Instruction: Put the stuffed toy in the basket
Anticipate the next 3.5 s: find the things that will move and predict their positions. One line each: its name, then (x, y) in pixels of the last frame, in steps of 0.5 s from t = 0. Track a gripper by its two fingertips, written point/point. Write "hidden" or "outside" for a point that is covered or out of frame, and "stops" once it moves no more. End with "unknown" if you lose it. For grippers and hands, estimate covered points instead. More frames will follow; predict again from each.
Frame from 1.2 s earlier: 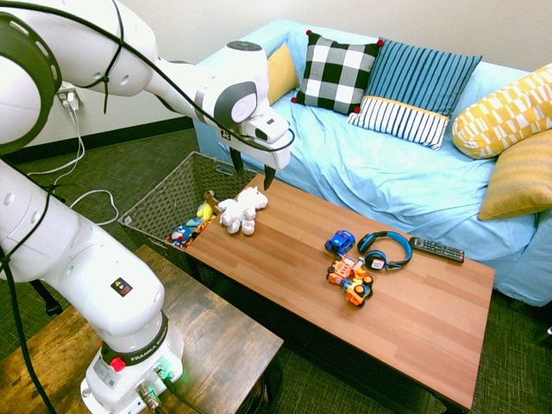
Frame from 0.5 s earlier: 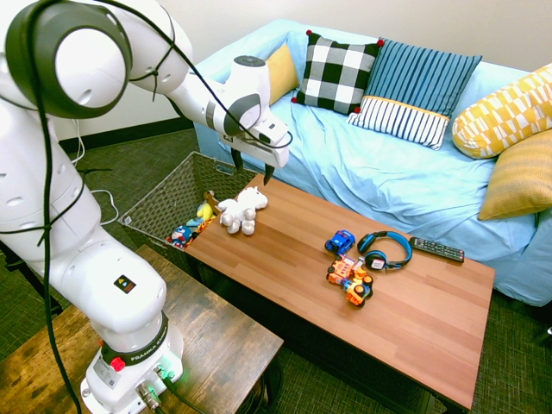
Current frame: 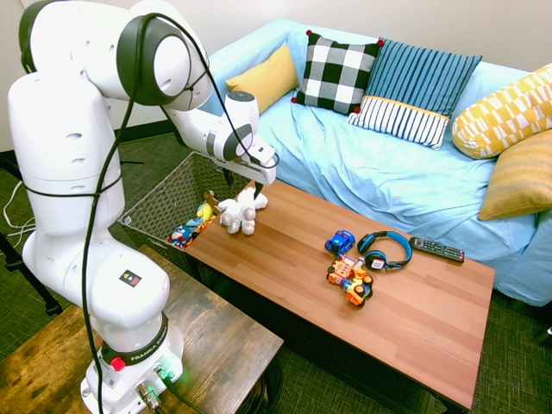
white stuffed animal: (241, 210) (241, 210) (240, 208) (237, 201) (233, 194) (224, 190) (209, 191) (194, 191)
gripper: (256, 198)/(235, 188) (254, 211)/(234, 203) (257, 214)/(238, 207) (257, 214)/(243, 208) (253, 205)/(246, 202) (220, 177)/(217, 176) (196, 186)/(193, 185) (197, 188)/(194, 187)

